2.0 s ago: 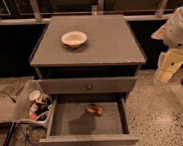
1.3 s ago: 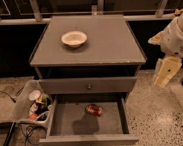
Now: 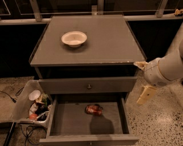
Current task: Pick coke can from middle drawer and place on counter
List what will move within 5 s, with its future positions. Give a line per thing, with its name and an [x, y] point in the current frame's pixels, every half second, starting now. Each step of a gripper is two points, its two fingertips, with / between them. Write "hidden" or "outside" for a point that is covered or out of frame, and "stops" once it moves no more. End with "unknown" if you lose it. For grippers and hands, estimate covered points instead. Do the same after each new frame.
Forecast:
robot gripper with yellow fingers: [134, 64]/[138, 105] [130, 66]/[134, 106] [122, 73]/[125, 111] [116, 81]/[118, 118] [110, 88]/[111, 124] [108, 90]/[105, 124] [108, 92]/[103, 124] [106, 94]/[101, 124] [108, 97]/[102, 124] [107, 97]/[101, 123] [106, 98]/[99, 123]

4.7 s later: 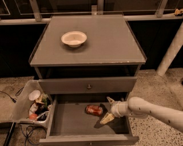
red coke can: [94, 110] [94, 110] [94, 110] [94, 110] [94, 110] [94, 110] [95, 110] [100, 109] [105, 107] [109, 100] [113, 86]
robot gripper with yellow fingers: [107, 97]/[101, 123] [105, 98]/[98, 123] [102, 99]/[95, 123] [100, 100]/[93, 122] [98, 103]/[93, 118] [96, 105]/[93, 115] [97, 105]/[94, 115] [103, 104]/[99, 114] [108, 102]/[104, 113] [112, 95]/[108, 107] [116, 80]/[112, 93]

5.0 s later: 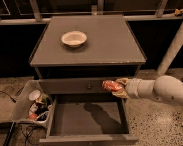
red coke can: [113, 86] [112, 87] [113, 82] [116, 71] [119, 59] [119, 49] [116, 37] [114, 31] [109, 35] [106, 38] [105, 42]
robot gripper with yellow fingers: [116, 80]/[112, 93] [115, 81]/[111, 94] [116, 76]/[112, 89] [119, 64]/[115, 79] [122, 51]/[118, 68] [122, 41]/[118, 58] [120, 30]/[115, 45] [118, 23]/[111, 37] [114, 28]/[107, 39] [110, 32]/[104, 42] [108, 36]/[103, 46]

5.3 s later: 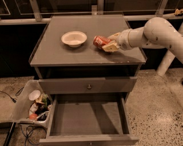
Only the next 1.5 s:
robot gripper with yellow fingers: [108, 37]/[102, 47] [107, 38]/[102, 48] [111, 34]/[101, 52] [116, 30]/[101, 57]

